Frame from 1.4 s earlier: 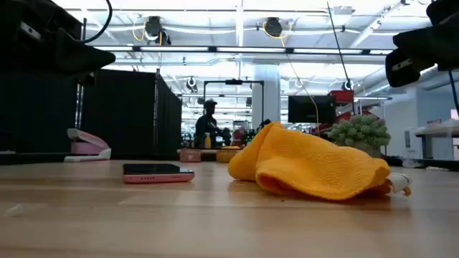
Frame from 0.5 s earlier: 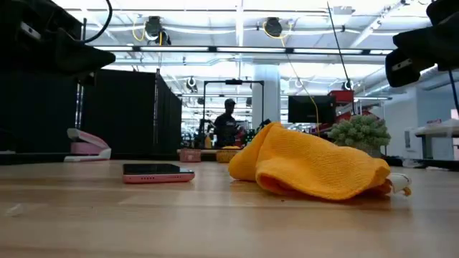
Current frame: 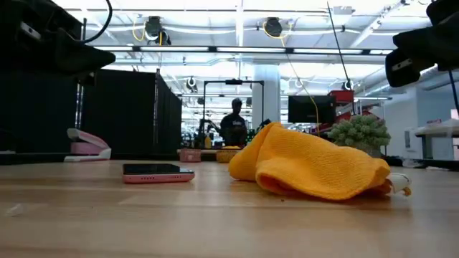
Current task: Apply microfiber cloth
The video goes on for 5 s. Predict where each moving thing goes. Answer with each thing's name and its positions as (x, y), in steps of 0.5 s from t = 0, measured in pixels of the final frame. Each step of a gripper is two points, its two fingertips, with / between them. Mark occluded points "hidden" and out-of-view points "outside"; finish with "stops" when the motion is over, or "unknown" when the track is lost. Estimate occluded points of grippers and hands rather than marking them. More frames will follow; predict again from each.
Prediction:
pink smartphone: (157, 173) (157, 173) (157, 173) (157, 173) (157, 173) (157, 173) (157, 173) (157, 173) (157, 173) (157, 173) (129, 161)
left gripper: (115, 57)/(112, 60) (116, 48)/(113, 51) (118, 39)/(114, 42) (100, 65)/(93, 68) (78, 116)/(66, 116) (78, 140)/(57, 139) (89, 146)/(56, 145) (100, 152)/(56, 152) (106, 168)/(54, 161) (118, 172)/(52, 166) (113, 156)/(72, 166)
right gripper: (393, 39)/(396, 42) (393, 39)/(396, 42) (393, 39)/(396, 42) (393, 38)/(396, 41) (387, 24)/(389, 27) (353, 29)/(356, 32) (303, 53)/(307, 56) (254, 77)/(258, 80) (212, 147)/(216, 149) (182, 168)/(186, 169) (167, 171)/(171, 172)

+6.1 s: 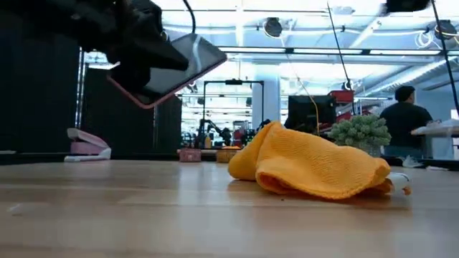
pink smartphone: (168, 71) (177, 54) (189, 74) (204, 74) (218, 65) (231, 43) (244, 25) (245, 22) (209, 26) (190, 18) (187, 16)
orange microfiber cloth: (313, 163) (313, 163) (313, 163) (313, 163) (301, 163) (273, 163) (250, 163) stops
clear spray bottle with green label: hidden hidden hidden hidden (369, 79) (351, 77) (344, 76) (374, 80) (379, 80) (382, 80) (383, 80)
left gripper: (188, 66)/(172, 73) (198, 49)/(182, 57) (212, 67)/(195, 75) (226, 64)/(210, 74) (240, 54)/(224, 64) (251, 30)/(237, 42) (263, 11)/(250, 24) (265, 15)/(249, 24) (226, 24)/(212, 30) (210, 17)/(196, 23) (207, 14)/(193, 21)

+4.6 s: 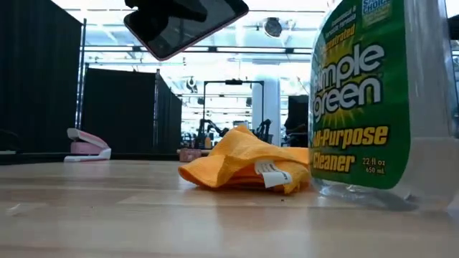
pink smartphone: (186, 16) (187, 16) (187, 16) (208, 23) (228, 30) (245, 36) (248, 39) stops
clear spray bottle with green label: (383, 80) (383, 80) (383, 80) (395, 78) (407, 77) (417, 76) (425, 77) (415, 80) (387, 80) (356, 80) (344, 80)
left gripper: (207, 15)/(192, 21) (207, 14)/(193, 21) (207, 14)/(193, 21) (228, 19)/(214, 27) (248, 24)/(234, 32) (265, 28)/(251, 36) (268, 29)/(253, 38) (267, 28)/(253, 37) (267, 30)/(253, 39) stops

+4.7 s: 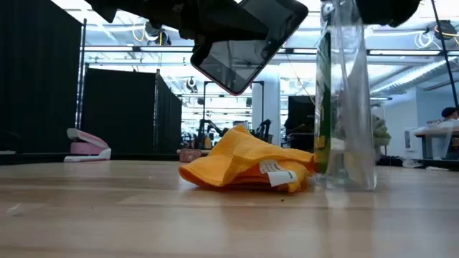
pink smartphone: (249, 42) (249, 42) (249, 42) (249, 41) (250, 41) (250, 41) (259, 42) (270, 42) (288, 39) (305, 36) (316, 33)
left gripper: (268, 33)/(254, 41) (268, 33)/(254, 41) (268, 32)/(254, 41) (268, 32)/(254, 40) (269, 32)/(254, 40) (269, 32)/(255, 41) (278, 33)/(264, 42) (290, 33)/(276, 42) (305, 28)/(293, 38) (321, 23)/(310, 34) (330, 18)/(320, 30)
right gripper: (336, 1)/(343, 17) (336, 1)/(343, 19) (344, 1)/(341, 23) (362, 16)/(359, 41) (366, 19)/(363, 42) (349, 3)/(347, 18) (335, 0)/(335, 13) (325, 0)/(327, 12) (329, 0)/(331, 9) (333, 0)/(335, 5) (333, 0)/(336, 1)

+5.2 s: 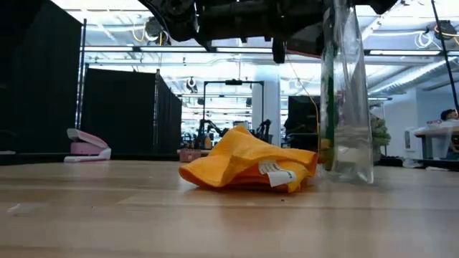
pink smartphone: (316, 31) (316, 30) (307, 30) (282, 37) (238, 38) (179, 25) (165, 51) (151, 78) (156, 79) (175, 65) (192, 53)
orange microfiber cloth: (249, 163) (249, 163) (249, 163) (249, 163) (249, 163) (249, 163) (250, 165) (251, 166) (248, 129) (242, 65) (237, 14)
clear spray bottle with green label: (346, 80) (350, 81) (349, 80) (378, 83) (377, 84) (375, 84) (363, 87) (352, 91) (347, 92) stops
left gripper: (330, 16)/(320, 28) (330, 14)/(320, 27) (320, 16)/(311, 28) (295, 32)/(284, 37) (250, 39)/(239, 40) (195, 24)/(181, 29) (185, 48)/(170, 53) (176, 73)/(159, 78) (183, 73)/(165, 80) (200, 57)/(183, 66) (214, 44)/(198, 55)
right gripper: (330, 0)/(334, 0) (327, 0)/(331, 3) (343, 0)/(349, 6) (386, 3)/(387, 15) (433, 17)/(426, 32) outside outside (240, 159)/(290, 161) (235, 120)/(276, 123) (228, 56)/(251, 60) (223, 4)/(232, 10)

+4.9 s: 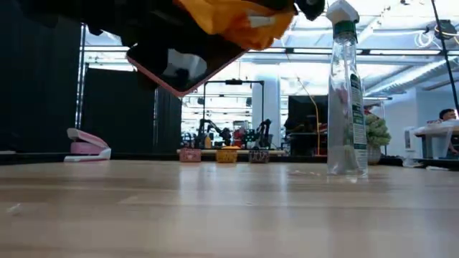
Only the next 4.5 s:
pink smartphone: (191, 53) (195, 52) (205, 40) (207, 42) (207, 44) (200, 51) (199, 54) (205, 48) (210, 38) (215, 27)
orange microfiber cloth: (237, 14) (240, 14) (254, 9) (249, 5) (262, 16) (256, 22) (241, 19) (234, 9) (269, 2) (271, 8)
left gripper: (214, 44)/(197, 55) (218, 43)/(201, 55) (230, 33)/(213, 42) (231, 35)/(214, 45) (231, 37)/(214, 46) (223, 43)/(206, 53) (222, 45)/(206, 56) (227, 39)/(211, 50) (234, 28)/(217, 39) (238, 16)/(223, 28)
right gripper: (222, 4)/(231, 10) (226, 4)/(235, 10) (246, 0)/(254, 4) (241, 0)/(248, 1) (255, 13)/(261, 14) (252, 11)/(258, 15) (236, 4)/(242, 11) (225, 1)/(233, 3) outside (252, 0)/(260, 3)

